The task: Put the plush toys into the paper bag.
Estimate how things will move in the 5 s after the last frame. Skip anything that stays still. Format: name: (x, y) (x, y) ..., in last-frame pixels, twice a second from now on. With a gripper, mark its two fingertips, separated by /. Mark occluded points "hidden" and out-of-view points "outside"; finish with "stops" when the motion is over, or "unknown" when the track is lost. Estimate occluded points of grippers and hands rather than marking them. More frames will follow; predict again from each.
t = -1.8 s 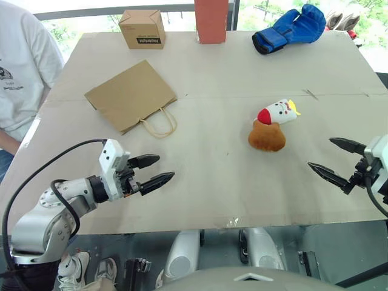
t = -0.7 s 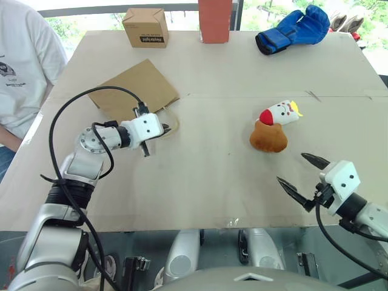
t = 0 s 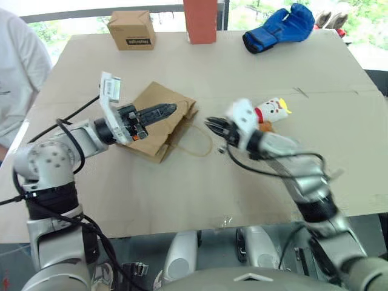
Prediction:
brown paper bag: (159, 122) (160, 124) (161, 127) (179, 126) (192, 125) (189, 121) (169, 105) (168, 109) (171, 113) (156, 109) (156, 130)
brown plush toy: (261, 135) (261, 135) (260, 135) (261, 135) (262, 135) (260, 135) (266, 117) (238, 106) (210, 115) (192, 123) (189, 121)
left gripper: (176, 105)/(177, 107) (160, 90)/(162, 93) (144, 75)/(146, 78) (159, 78)/(161, 80) (166, 76)/(168, 78) (157, 63)/(159, 65) (157, 51)/(158, 54) (176, 68)/(178, 70) (181, 71)/(183, 74) (186, 69)/(187, 72) (190, 84)/(192, 86)
right gripper: (207, 118)/(204, 122) (194, 124)/(191, 128) (181, 130)/(178, 133) (228, 111)/(212, 126) (269, 97)/(246, 118) (265, 113)/(251, 129) (264, 112)/(260, 119) (237, 104)/(233, 108) (210, 112)/(205, 118) (194, 119)/(188, 126) (184, 119)/(180, 124)

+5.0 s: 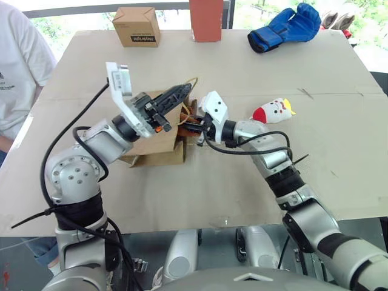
brown paper bag: (156, 130) (172, 129) (177, 130) (179, 130) (178, 129) (177, 129) (180, 129) (180, 130) (172, 124) (174, 122) (177, 117)
brown plush toy: (189, 121) (184, 133) (184, 136) (186, 139) (186, 137) (186, 136) (186, 135) hidden hidden hidden hidden
white and red plush toy: (273, 112) (273, 112) (273, 112) (275, 112) (272, 114) (270, 116) (246, 122) (199, 132) hidden (182, 131) (192, 126)
left gripper: (190, 84)/(192, 86) (210, 82)/(211, 85) (201, 87)/(202, 90) (192, 89)/(193, 92) (193, 87)/(195, 90) (194, 86)/(196, 88) (199, 82)/(201, 84) (208, 78)/(210, 81) (208, 84)/(210, 86) (190, 81)/(192, 83) (184, 55)/(186, 58)
right gripper: (184, 119)/(180, 124) (184, 131)/(181, 136) (197, 123)/(187, 140) (213, 114)/(196, 139) (234, 113)/(222, 131) (255, 112)/(248, 122) (245, 116)/(241, 121) (195, 125)/(191, 131) (180, 126)/(177, 132) (203, 116)/(187, 136) (231, 130)/(212, 142)

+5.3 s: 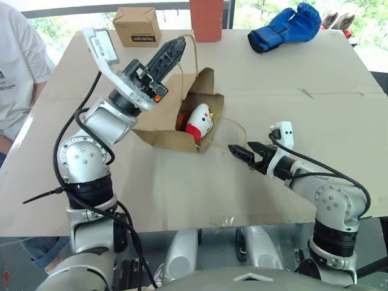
brown paper bag: (178, 113) (178, 109) (177, 105) (190, 103) (208, 103) (201, 102) (201, 101) (206, 101) (208, 101) (220, 101) (231, 105)
brown plush toy: (184, 121) (185, 119) (183, 117) hidden (219, 108) (211, 105) (212, 104) hidden hidden hidden hidden
white and red plush toy: (199, 122) (208, 126) (205, 115) (200, 100) (205, 98) (199, 93) (199, 92) (206, 87) (211, 83) (224, 81) (235, 87)
left gripper: (183, 37)/(186, 40) (181, 34)/(184, 37) (173, 32)/(175, 35) (165, 31)/(167, 34) (166, 36)/(168, 39) (166, 41)/(170, 44) (145, 69)/(159, 71) (172, 102)/(185, 113) (186, 108)/(200, 120) (193, 107)/(203, 113) (199, 107)/(202, 109)
right gripper: (247, 143)/(228, 145) (233, 135)/(228, 136) (230, 109)/(227, 110) (229, 76)/(226, 78) (233, 62)/(230, 64) (246, 70)/(240, 76) (264, 96)/(245, 113) (225, 114)/(216, 122) (202, 120)/(200, 124) (219, 122)/(211, 134) (251, 128)/(235, 148)

